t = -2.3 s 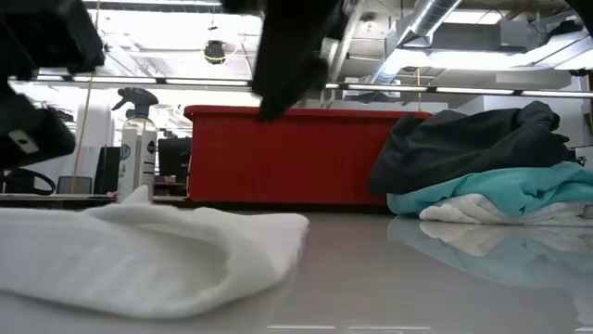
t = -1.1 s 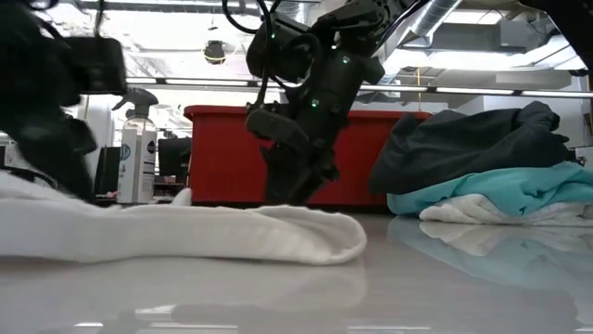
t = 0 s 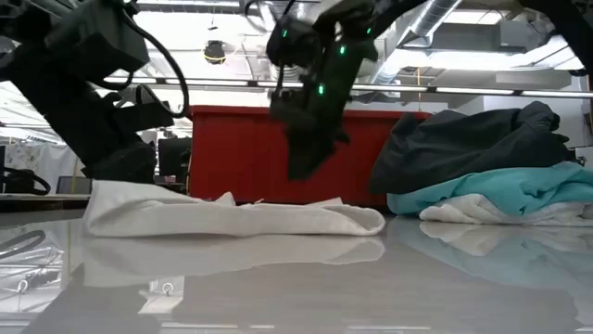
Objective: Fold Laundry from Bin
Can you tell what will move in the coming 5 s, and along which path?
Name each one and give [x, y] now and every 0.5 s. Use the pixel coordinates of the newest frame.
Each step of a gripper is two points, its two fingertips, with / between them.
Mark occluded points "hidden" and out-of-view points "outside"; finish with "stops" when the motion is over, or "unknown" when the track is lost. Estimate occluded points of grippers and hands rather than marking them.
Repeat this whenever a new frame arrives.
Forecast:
white towel: [230, 216] [226, 216] [226, 216] [223, 217] [221, 218] [241, 224] [267, 226] [283, 228] stops
robot's left gripper: [156, 208]/[165, 217] [161, 209]/[173, 216] [180, 206]/[197, 204] [185, 195]/[200, 193] [184, 194]/[198, 193] [181, 199]/[195, 197] [183, 204]/[195, 196] [249, 145]/[252, 134] [244, 157]/[248, 143] [238, 164]/[244, 149] [240, 162]/[246, 149]
robot's right gripper: [294, 185]/[304, 184] [229, 120]/[234, 127] [173, 147]/[189, 152] [143, 199]/[159, 186] [135, 208]/[149, 195] [220, 238]/[221, 235] [384, 232]/[379, 229] [406, 74]/[397, 83] [381, 72]/[336, 113] [403, 270]/[364, 241] [413, 266]/[379, 235]

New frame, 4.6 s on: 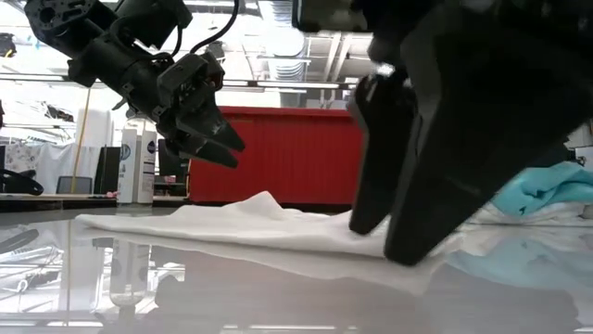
white towel: [283, 228] [283, 228] [279, 226] [293, 234] [319, 233] [317, 241] [342, 217] [350, 195] [327, 197] [351, 193] [375, 188]
robot's left gripper: [238, 164]/[244, 149] [240, 162]/[246, 149] [243, 157]/[248, 147] [261, 146]/[257, 136] [266, 201]/[258, 203] [259, 231]/[251, 234] [250, 238]/[244, 239] [245, 242]/[239, 242] stops
robot's right gripper: [402, 253]/[363, 229] [408, 269]/[378, 238] [371, 248]/[371, 247] [436, 252]/[433, 251] [511, 226]/[505, 225] outside [490, 142]/[488, 144] [403, 79]/[405, 80] [447, 144]/[449, 144] [456, 148]/[458, 148] [431, 132]/[433, 132]

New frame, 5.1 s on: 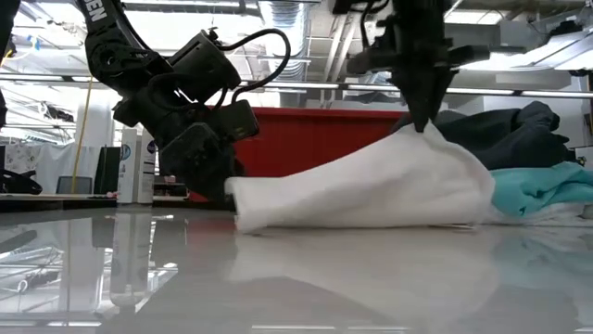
white towel: [380, 187] [398, 203] [408, 205] [411, 206] [414, 207] [415, 207] [415, 207] [414, 206] [409, 205] [393, 200] [385, 201]
robot's left gripper: [242, 244]/[235, 244] [239, 246]/[232, 243] [238, 247]/[232, 242] [239, 246]/[234, 238] [252, 236]/[249, 227] [253, 235]/[253, 228] stops
robot's right gripper: [427, 132]/[428, 132] [444, 162]/[446, 162] [463, 165]/[471, 161] [420, 114]/[430, 115] [306, 133]/[309, 141] [278, 188]/[274, 197] [278, 202]/[275, 208] [288, 218]/[286, 220] [280, 190]/[280, 190] [289, 168]/[289, 168] [284, 165]/[284, 165]

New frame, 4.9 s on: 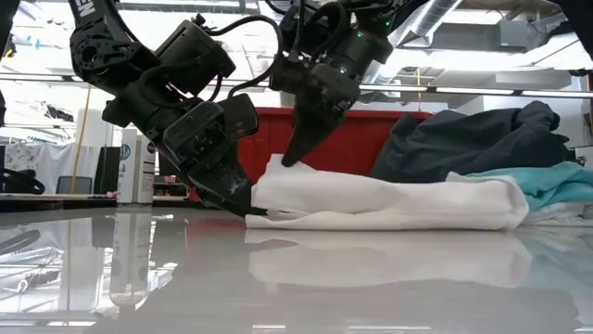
white towel: [386, 200] [381, 202] [382, 206] [347, 207] [340, 209] [341, 210] [341, 210] [339, 210] [336, 210] stops
robot's left gripper: [255, 234]/[255, 226] [255, 234]/[255, 226] [252, 236]/[252, 228] [228, 222]/[227, 213] [215, 165]/[217, 151] [276, 156]/[281, 142] [267, 213]/[269, 205] [261, 219]/[264, 212] [258, 221]/[261, 215] [251, 227]/[255, 221] [255, 224]/[265, 211]
robot's right gripper: [284, 165]/[284, 165] [280, 162]/[279, 164] [322, 142]/[321, 151] [420, 153]/[422, 159] [428, 192]/[431, 193] [425, 177]/[430, 177] [414, 174]/[420, 174] [447, 193]/[450, 186] [425, 163]/[430, 162] [369, 124]/[367, 130] [323, 162]/[314, 161]

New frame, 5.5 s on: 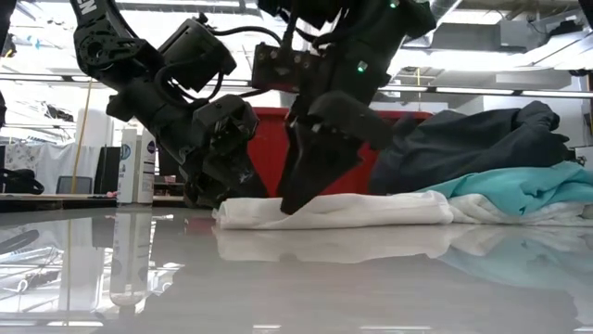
white towel: [334, 211] [334, 211] [334, 211] [333, 212] [331, 216] [329, 233] [418, 249] [438, 252] [435, 251] [417, 223] [403, 211]
robot's left gripper: [252, 226]/[262, 212] [251, 227]/[262, 213] [257, 223]/[267, 205] [258, 217]/[268, 196] [280, 153]/[280, 133] [292, 126]/[281, 106] [318, 107]/[301, 89] [365, 184]/[347, 173] [361, 229]/[360, 229] [339, 257]/[339, 257] [329, 266]/[329, 266]
robot's right gripper: [285, 208]/[280, 195] [287, 232]/[282, 214] [289, 237]/[289, 227] [299, 236]/[299, 236] [327, 249]/[326, 247] [415, 278]/[410, 276] [552, 256]/[546, 255] [548, 247]/[541, 246] [539, 241]/[532, 240] [469, 196]/[465, 195] [467, 188]/[465, 187]

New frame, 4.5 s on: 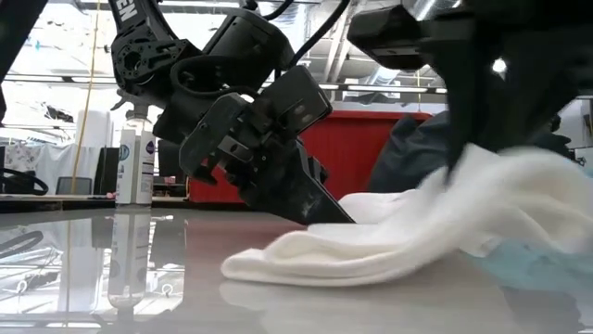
white towel: [417, 223] [403, 211] [387, 190] [376, 186] [371, 198] stops
robot's left gripper: [339, 257]/[339, 257] [329, 266]/[329, 266] [326, 269]/[326, 269] [318, 277]/[318, 277] [306, 282]/[306, 282] [304, 246]/[304, 246] [254, 208]/[254, 208] [255, 204]/[255, 204] [263, 174]/[263, 174] stops
robot's right gripper: [469, 196]/[465, 195] [467, 188]/[465, 187] [439, 123]/[439, 123] [407, 160]/[408, 160] [397, 188]/[398, 188] [397, 196]/[398, 195] [391, 196]/[395, 194] [399, 162]/[416, 159] [364, 121]/[374, 127] [358, 171]/[369, 175] [357, 180]/[358, 180]

